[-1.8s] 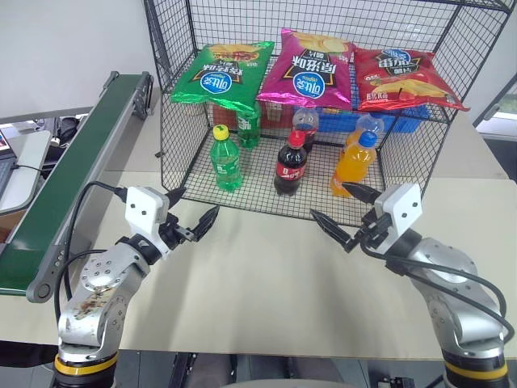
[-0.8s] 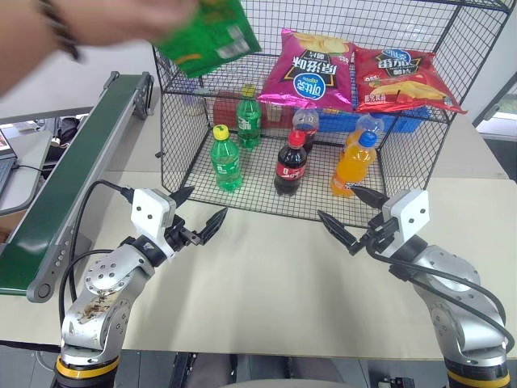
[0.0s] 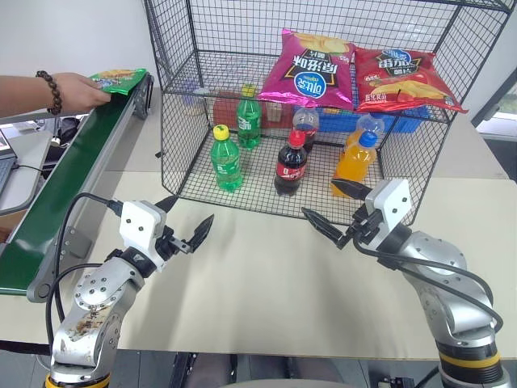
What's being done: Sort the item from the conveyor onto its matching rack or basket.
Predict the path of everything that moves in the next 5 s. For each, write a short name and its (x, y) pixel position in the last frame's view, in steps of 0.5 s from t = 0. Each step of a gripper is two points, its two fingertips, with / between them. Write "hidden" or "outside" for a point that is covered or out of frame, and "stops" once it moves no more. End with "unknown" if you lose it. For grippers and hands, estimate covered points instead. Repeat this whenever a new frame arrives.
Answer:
green chip bag: (115, 82) (105, 102) (91, 125) (72, 154) (60, 179) (52, 189) (45, 194) (39, 190) (74, 150) (149, 45) (181, 34)
left gripper: (179, 195)/(214, 214) (131, 189)/(148, 203) (71, 179)/(66, 187) (31, 198)/(23, 190) (27, 207)/(17, 192) (29, 208)/(18, 188) (28, 204)/(19, 188) (28, 188)/(24, 183) (48, 121)/(44, 114) (126, 3)/(120, 0) (163, 1)/(157, 0)
right gripper: (301, 208)/(330, 180) (263, 197)/(285, 160) (217, 182)/(229, 133) (206, 173)/(217, 123) (209, 172)/(221, 122) (209, 171)/(221, 122) (210, 171)/(222, 122) (212, 170)/(225, 120) (224, 165)/(237, 120) (228, 122)/(249, 72) (236, 84)/(270, 37)

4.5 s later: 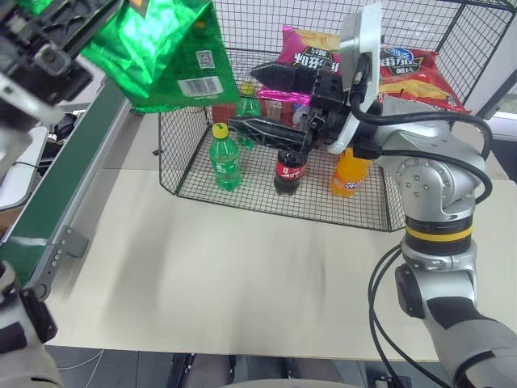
green chip bag: (149, 45) (181, 34) (202, 36) (191, 74) (196, 73) (200, 60) (200, 60) (200, 59) (203, 61) (207, 63) (210, 64)
left gripper: (126, 3)/(120, 0) (163, 1)/(157, 0) (193, 15)/(190, 14) (195, 67)/(198, 61) (196, 69)/(199, 62) (199, 54)/(201, 47) (194, 51)/(194, 43) (190, 48)/(188, 39) (191, 48)/(189, 39) (195, 50)/(194, 39) (200, 52)/(200, 39)
right gripper: (228, 122)/(249, 72) (236, 84)/(270, 37) (243, 55)/(287, 11) (242, 60)/(285, 16) (241, 68)/(282, 22) (243, 77)/(283, 30) (244, 75)/(285, 29) (246, 74)/(287, 29) (247, 73)/(289, 28) stops

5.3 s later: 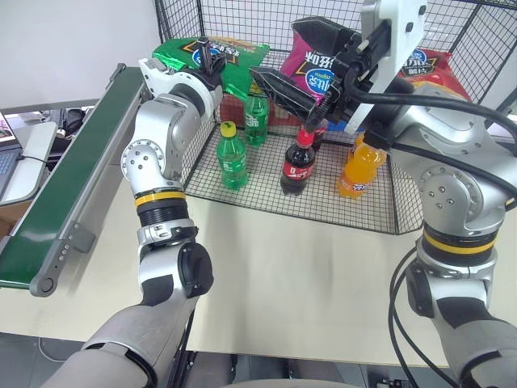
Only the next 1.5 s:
left gripper: (202, 53)/(203, 39) (179, 64)/(210, 55) (160, 66)/(206, 67) (152, 65)/(200, 83)
right gripper: (249, 69)/(291, 23) (246, 73)/(286, 28) (242, 77)/(281, 35) (240, 82)/(278, 41)

